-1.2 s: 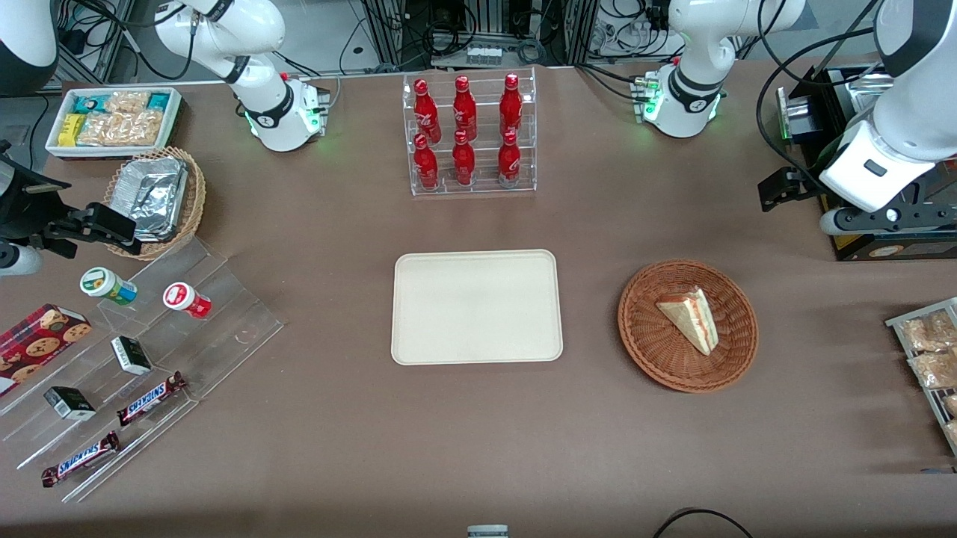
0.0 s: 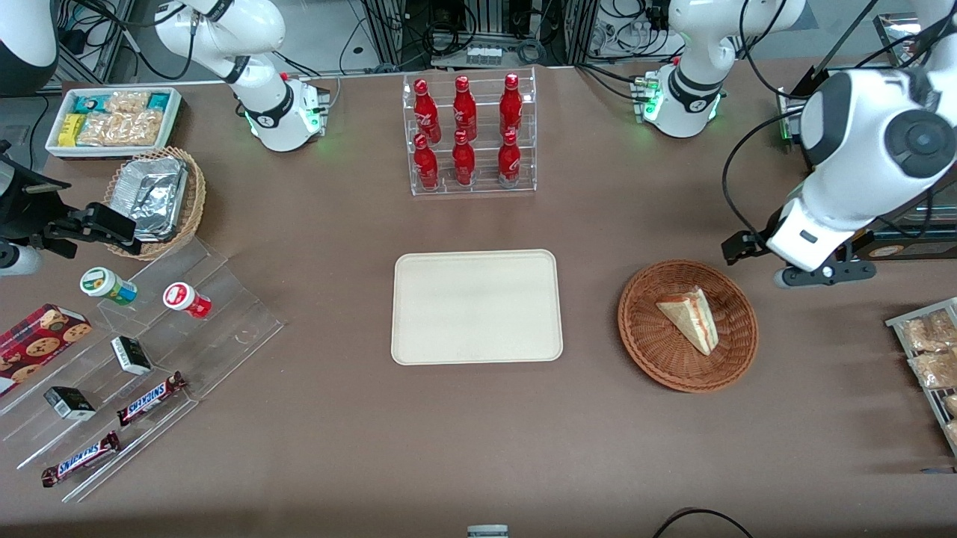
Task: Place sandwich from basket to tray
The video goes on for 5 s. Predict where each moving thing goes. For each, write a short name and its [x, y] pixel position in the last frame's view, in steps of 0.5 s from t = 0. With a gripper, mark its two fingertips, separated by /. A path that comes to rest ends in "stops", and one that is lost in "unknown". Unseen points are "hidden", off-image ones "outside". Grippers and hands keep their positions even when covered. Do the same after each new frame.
wrapped triangular sandwich: [691, 318] [691, 318] [691, 318] [691, 318] [694, 318] [699, 317] [705, 317] [658, 313] [598, 309] [535, 318] [514, 318]
right gripper: [783, 278]/[825, 273] [760, 298]/[793, 288] [735, 312]/[763, 299] [710, 323]/[735, 308] [700, 327]/[723, 312] [704, 326]/[723, 312] [708, 325]/[724, 312] [654, 319]/[673, 312] [586, 315]/[610, 312] [524, 324]/[545, 324] [504, 324]/[525, 324]

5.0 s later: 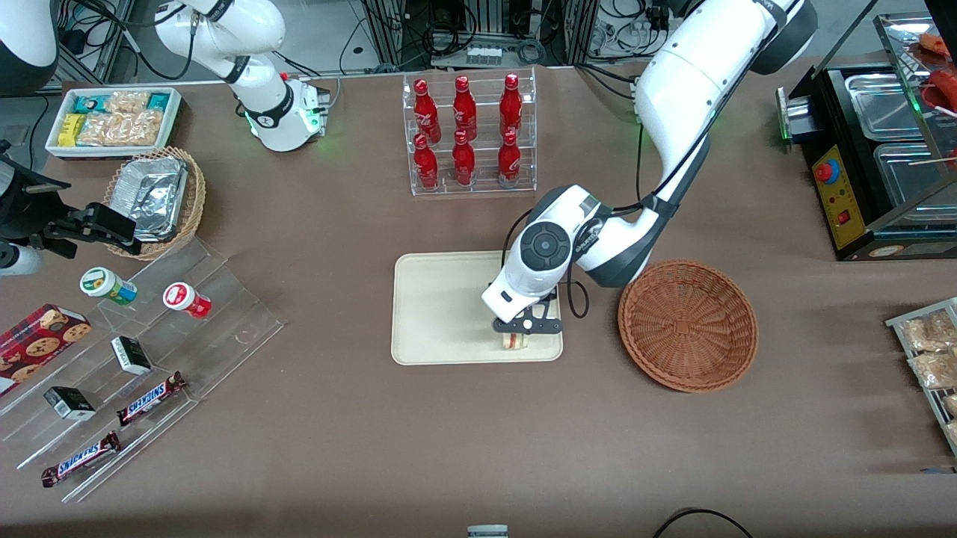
right gripper: [504, 324]/[525, 324] [502, 324]/[523, 324] [497, 321]/[517, 321] [496, 320]/[518, 320] [495, 320]/[521, 320] [491, 320]/[525, 321] [499, 324]/[536, 324] [544, 339]/[584, 336] [648, 345]/[692, 339] [761, 340]/[808, 331] [843, 297]/[891, 291]

